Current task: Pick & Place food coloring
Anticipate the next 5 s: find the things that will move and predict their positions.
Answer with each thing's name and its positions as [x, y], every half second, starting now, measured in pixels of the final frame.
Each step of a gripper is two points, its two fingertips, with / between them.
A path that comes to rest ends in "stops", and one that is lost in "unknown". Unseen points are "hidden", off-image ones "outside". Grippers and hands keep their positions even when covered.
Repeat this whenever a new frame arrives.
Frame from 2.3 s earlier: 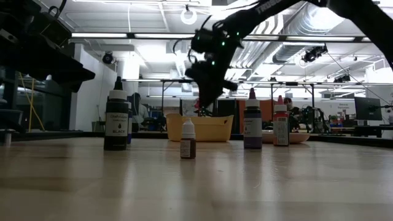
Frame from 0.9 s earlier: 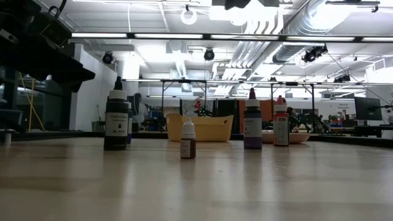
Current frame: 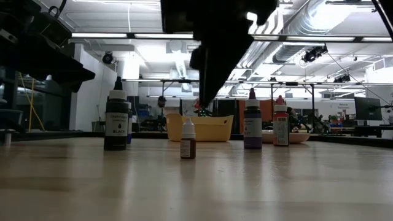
small brown bottle with white cap: [188, 139] [188, 139] [188, 139] [188, 139] [188, 139] [188, 139] [188, 139] [188, 139] [188, 139] [189, 137] [186, 72]
robot's right gripper: [209, 98]/[205, 103] [193, 129]/[192, 131] [191, 130]/[191, 132] [188, 130]/[188, 132] [186, 139]/[186, 140] [190, 139]/[190, 140] [189, 137]/[188, 137] [190, 131]/[190, 132] [190, 131]/[189, 132] [190, 131]/[189, 131] [185, 69]/[185, 72]

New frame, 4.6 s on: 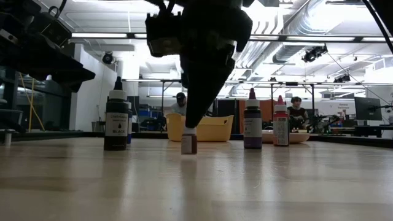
small brown bottle with white cap: [189, 134] [185, 57] [185, 21] [186, 27] [185, 64] [189, 100] [193, 117] [197, 124] hidden hidden hidden
robot's right gripper: [191, 127]/[191, 128] [183, 50]/[184, 53] [189, 9]/[190, 11] [190, 21]/[191, 23] [186, 58]/[187, 59] [188, 99]/[190, 99] [191, 114]/[193, 114] [195, 118]/[198, 118] [202, 124]/[204, 124] stops

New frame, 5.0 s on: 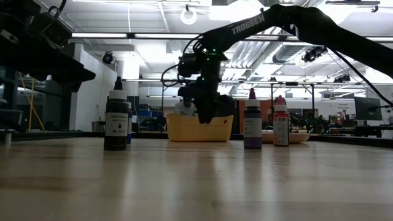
robot's right gripper: [203, 125]/[206, 125] [202, 125]/[205, 125] [202, 125]/[205, 125] [203, 125]/[206, 125] [201, 125]/[208, 125] [202, 97]/[208, 100] [237, 69]/[242, 71] [284, 63]/[290, 65] [297, 82]/[303, 84] [292, 90]/[297, 94] [283, 83]/[284, 87]

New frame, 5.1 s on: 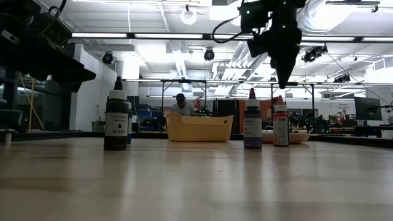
red food coloring bottle: [281, 122] [281, 122] [281, 122] [281, 122] [281, 122] [281, 122] [281, 122] [280, 121] [279, 104] [268, 81] [234, 54]
robot's right gripper: [283, 86]/[283, 88] [280, 88]/[275, 91] [282, 104]/[274, 106] [283, 106]/[276, 108] [281, 108]/[275, 110] [282, 110]/[278, 112] [281, 110]/[279, 111] [280, 110]/[279, 111] [279, 93]/[278, 96] [274, 72]/[274, 75] [240, 42]/[241, 46]

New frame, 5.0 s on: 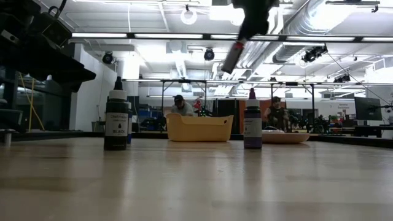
red food coloring bottle: [234, 54] [193, 64] [188, 97] [187, 107] [190, 114] [194, 119] [200, 122] stops
robot's right gripper: [240, 42]/[241, 46] [198, 50]/[200, 52] [190, 87]/[194, 89] [186, 97]/[190, 99] [190, 101]/[195, 102] [192, 109]/[196, 110] [198, 111]/[203, 112] [197, 111]/[201, 111] [195, 110]/[202, 110] [194, 85]/[201, 86] [217, 49]/[222, 53]

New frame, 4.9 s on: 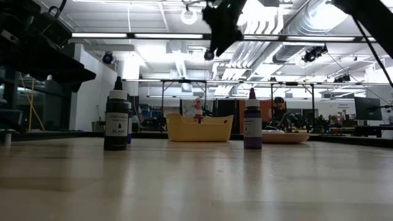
purple food coloring bottle: [252, 120] [252, 120] [252, 120] [252, 120] [252, 120] [252, 120] [252, 120] [253, 120] [243, 93] [230, 55] [209, 59]
robot's right gripper: [209, 55]/[215, 58] [261, 38]/[261, 44] [285, 65]/[283, 72] [281, 93]/[277, 97] [260, 103]/[254, 106] [252, 106]/[248, 109] [251, 104]/[247, 108] [251, 104]/[248, 107] [242, 85]/[241, 89] [232, 34]/[232, 39] [204, 30]/[206, 35]

